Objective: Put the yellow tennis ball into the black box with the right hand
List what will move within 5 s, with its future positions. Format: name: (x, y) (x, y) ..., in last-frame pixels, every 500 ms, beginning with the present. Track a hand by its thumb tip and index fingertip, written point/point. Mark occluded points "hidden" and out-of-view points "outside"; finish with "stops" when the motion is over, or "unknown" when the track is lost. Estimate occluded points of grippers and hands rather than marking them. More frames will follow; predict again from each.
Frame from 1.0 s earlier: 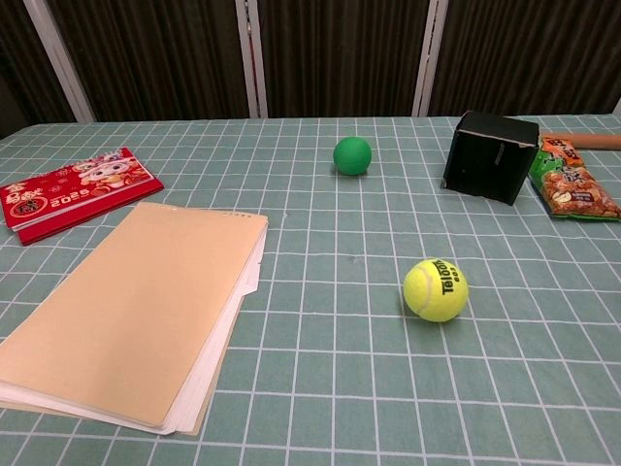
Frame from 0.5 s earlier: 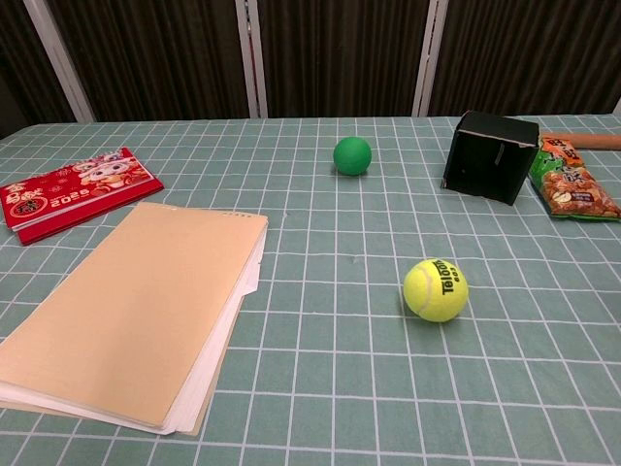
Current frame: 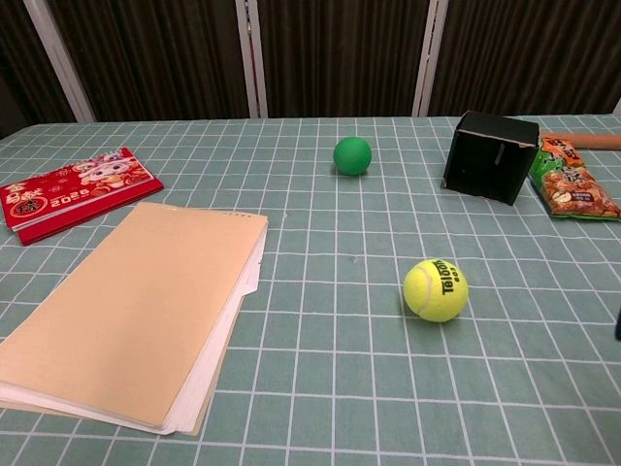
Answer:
yellow tennis ball: (436, 290) (436, 290) (436, 290) (435, 289) (431, 270) (429, 252) (431, 236) (441, 219) (447, 207) (452, 192) (452, 187)
right robot hand: (619, 364)/(618, 338) (509, 379)/(495, 364) (435, 378)/(416, 366) (402, 363)/(379, 343) (406, 336)/(384, 316) (415, 305)/(391, 284) (424, 280)/(397, 253) (426, 258)/(402, 225) (431, 237)/(409, 203) (434, 225)/(416, 188) (430, 212)/(417, 171)

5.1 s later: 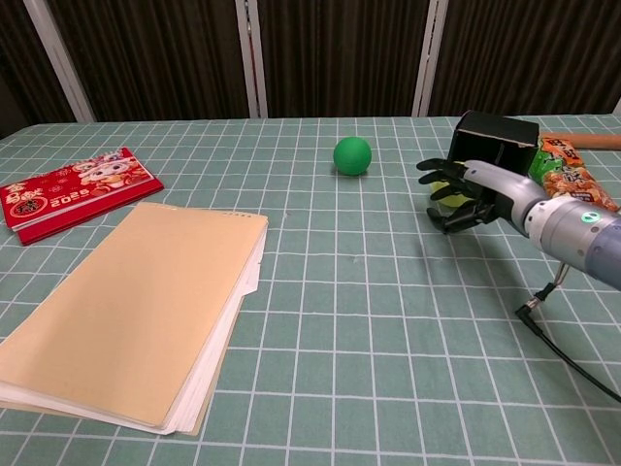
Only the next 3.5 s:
yellow tennis ball: (452, 185) (463, 181) (479, 174) (482, 168) (479, 162) stops
right robot hand: (429, 210)/(417, 167) (433, 205)/(421, 162) (448, 209)/(431, 166) (452, 206)/(433, 163) (453, 199)/(432, 155) (452, 202)/(428, 157) (521, 205)/(491, 152) (619, 199)/(588, 141)

